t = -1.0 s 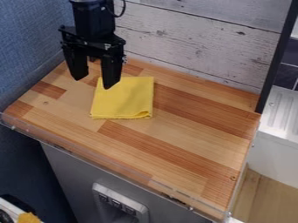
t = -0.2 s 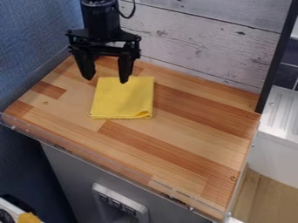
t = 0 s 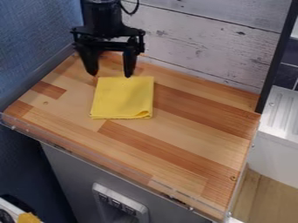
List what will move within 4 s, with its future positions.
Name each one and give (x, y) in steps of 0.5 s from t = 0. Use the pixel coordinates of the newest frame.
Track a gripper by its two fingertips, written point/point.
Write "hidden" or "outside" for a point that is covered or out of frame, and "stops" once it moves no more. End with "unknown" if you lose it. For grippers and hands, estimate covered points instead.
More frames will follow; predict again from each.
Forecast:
folded yellow cloth: (123, 98) (123, 98) (123, 98) (123, 98) (123, 98) (125, 105) (129, 117) (136, 131) (139, 141)
black robot gripper: (94, 75)/(128, 77) (101, 66)/(135, 66) (118, 72)/(135, 71) (121, 83)/(132, 82) (123, 94)/(130, 93) (126, 105)/(131, 105) (130, 117)/(135, 118) (138, 131)/(143, 131) (138, 138)/(144, 139)

